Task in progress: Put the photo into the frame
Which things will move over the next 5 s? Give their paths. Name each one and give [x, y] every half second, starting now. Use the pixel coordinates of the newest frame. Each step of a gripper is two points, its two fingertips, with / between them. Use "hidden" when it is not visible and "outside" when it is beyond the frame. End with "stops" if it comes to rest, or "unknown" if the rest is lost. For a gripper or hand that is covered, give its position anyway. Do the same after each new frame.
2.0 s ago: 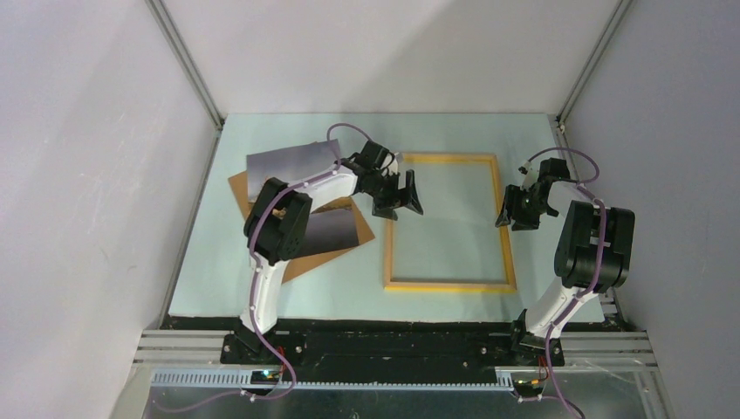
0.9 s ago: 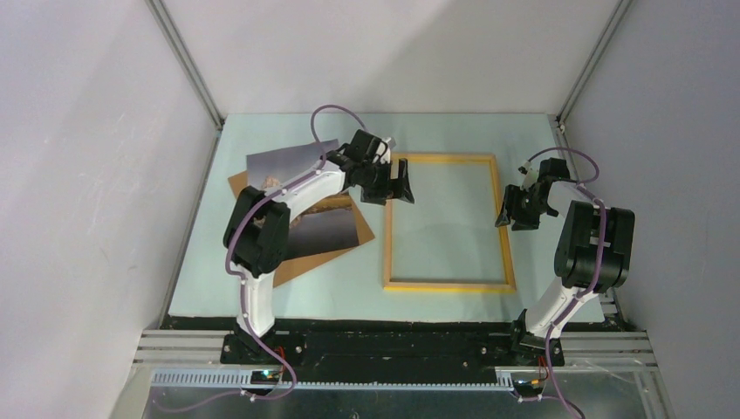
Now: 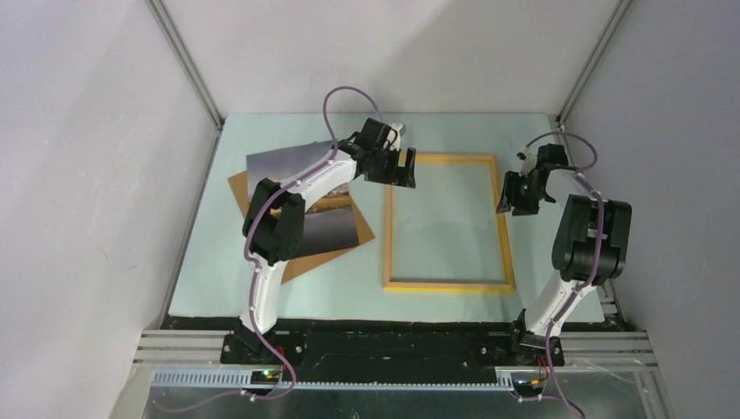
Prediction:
robot's left gripper: [388, 182]/[414, 185] [378, 173]/[404, 176] [374, 177]/[399, 182] [369, 160]/[395, 168] [367, 174]/[392, 184] [367, 185]/[390, 194] [370, 190]/[388, 198] [372, 190]/[381, 193] [371, 189]/[392, 196] [377, 192]/[397, 198] [378, 193]/[398, 198]
robot's right gripper: [498, 211]/[512, 213] [500, 211]/[504, 212] [503, 197]/[506, 197] [493, 190]/[495, 188] [481, 192]/[483, 190] [481, 192]/[483, 191] [481, 192]/[483, 190] [481, 192]/[483, 191] [481, 192]/[484, 191] [475, 195]/[486, 188] [486, 194]/[503, 182]

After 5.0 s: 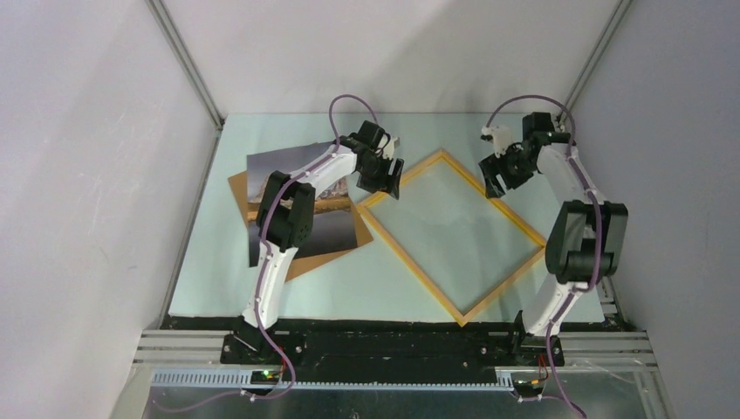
yellow wooden picture frame: [449, 230] [449, 230] [449, 230] [449, 230] [450, 225] [460, 209] [469, 204] stops
clear plastic sheet: [449, 230] [449, 230] [449, 230] [449, 230] [450, 225] [460, 209] [469, 204] stops
robot's left gripper: [378, 193]/[398, 198] [378, 193]/[400, 197] [378, 193]/[399, 196] [378, 194]/[399, 196] [376, 199]/[396, 202] [380, 205]/[400, 209] [390, 221]/[410, 223] [393, 225]/[414, 227] [391, 221]/[414, 224] [390, 219]/[412, 222] [390, 214]/[413, 216]
robot's right gripper: [487, 196]/[505, 185] [496, 245]/[512, 230] [520, 254]/[540, 246] [525, 273]/[545, 267] [528, 264]/[548, 260] [539, 213]/[559, 213] [529, 197]/[550, 199] [514, 188]/[534, 189] [515, 204]/[535, 207] stops

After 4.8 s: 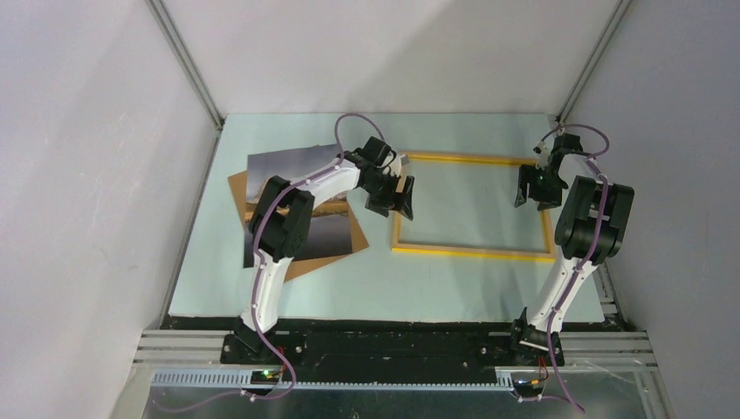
robot's left gripper: [388, 215]/[411, 217] [392, 214]/[414, 215] [394, 214]/[416, 213] [396, 213]/[412, 211] [402, 210]/[408, 209] [406, 206]/[406, 206] [394, 207]/[406, 204] [395, 203]/[413, 199] [397, 203]/[416, 198] [402, 204]/[420, 199] [406, 206]/[422, 201]
robot's right gripper: [517, 206]/[538, 209] [507, 204]/[527, 206] [495, 202]/[514, 205] [484, 202]/[502, 205] [480, 202]/[497, 205] [474, 202]/[490, 206] [486, 196]/[505, 201] [519, 197]/[541, 202] [528, 208]/[551, 215] [526, 208]/[547, 214] [515, 206]/[535, 212]

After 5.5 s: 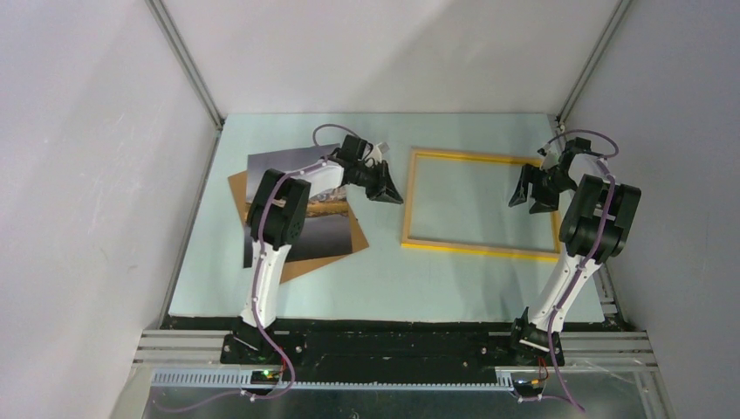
yellow wooden picture frame: [481, 203] [481, 203] [481, 203] [481, 203] [481, 203] [468, 192] [458, 187] [460, 191] [462, 196] stops
clear plastic sheet: [466, 200] [447, 192] [435, 187] [422, 182] [415, 175] [406, 165] [402, 160] [403, 163] [404, 165] [405, 174] [405, 187]
robot's left gripper: [402, 201]/[402, 201] [383, 178]/[383, 178] [373, 168]/[373, 168] [363, 166]/[363, 166] [356, 154]/[356, 154] [349, 136]/[349, 136] [345, 119]/[345, 119] [344, 113]/[344, 113] [352, 119]/[352, 119] [376, 170]/[376, 170] [372, 177]/[372, 177]
robot's right gripper: [510, 205]/[529, 211] [527, 190]/[551, 194] [543, 157]/[567, 152] [524, 163]/[541, 150] [511, 168]/[524, 155] [515, 166]/[519, 161] [521, 190]/[524, 189] [520, 222]/[525, 222] [507, 195]/[533, 194] [486, 148]/[502, 129] [468, 185]/[473, 167]

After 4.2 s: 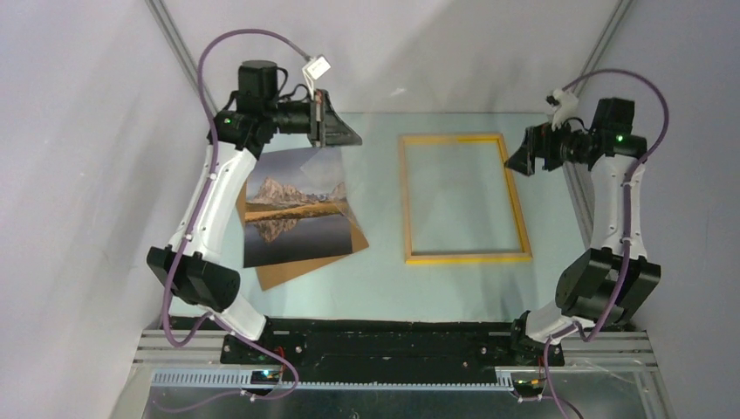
clear plastic sheet: [405, 167] [405, 180] [404, 189] [403, 190] [401, 191] [404, 190] [409, 188] [414, 181] [422, 177] [425, 172] [426, 169]
robot's left gripper: [362, 140]/[362, 140] [375, 177]/[375, 177] [371, 177]/[371, 177] [369, 172]/[369, 172] [371, 172]/[371, 172] [376, 170]/[376, 170] [378, 165]/[378, 165] [369, 133]/[381, 153] [334, 123]/[357, 134] [340, 149]/[361, 150] [362, 154]/[377, 152]
robot's right gripper: [505, 164]/[528, 154] [471, 166]/[479, 146] [472, 189]/[480, 168] [478, 191]/[490, 168] [461, 205]/[467, 182] [450, 204]/[452, 189] [454, 203]/[454, 202] [459, 198]/[459, 198] [464, 184]/[464, 184] [467, 170]/[467, 170] [467, 160]/[467, 160]

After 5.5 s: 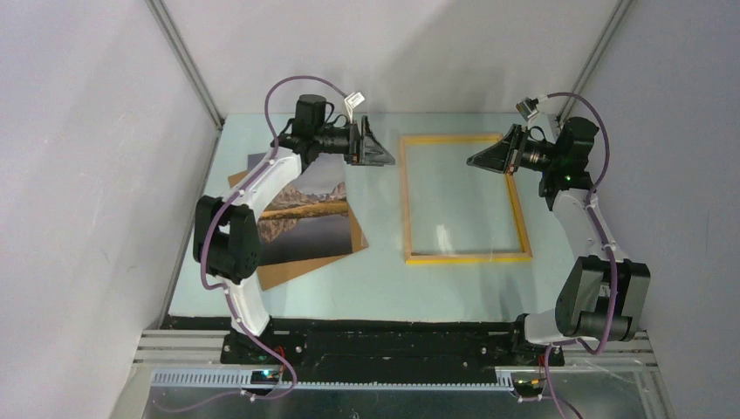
yellow wooden picture frame: [462, 198] [462, 198] [462, 198] [462, 198] [462, 198] [459, 197] [448, 198] [437, 200] stops
clear plastic sheet: [428, 169] [429, 169] [430, 173] [431, 176] [431, 175] [431, 170] [433, 170] [437, 176] [438, 185] [438, 186] [437, 192]
robot's left gripper: [384, 163]/[394, 161] [392, 158]/[394, 157] [392, 163]/[392, 163] [391, 158]/[391, 158] [392, 158]/[392, 158] [394, 149]/[394, 149] [397, 146]/[397, 146] [410, 156]/[410, 156] [415, 159]/[415, 159] [417, 162]/[417, 162] [416, 170]/[416, 170]
robot's right gripper: [467, 160]/[467, 160] [470, 163]/[470, 163] [473, 166]/[477, 169] [498, 176]/[515, 183] [510, 210]/[529, 215] [517, 215]/[520, 215] [505, 216]/[505, 216] [497, 218]/[497, 218] [501, 217]/[509, 219] [506, 217]/[514, 220] [507, 217]/[515, 220]

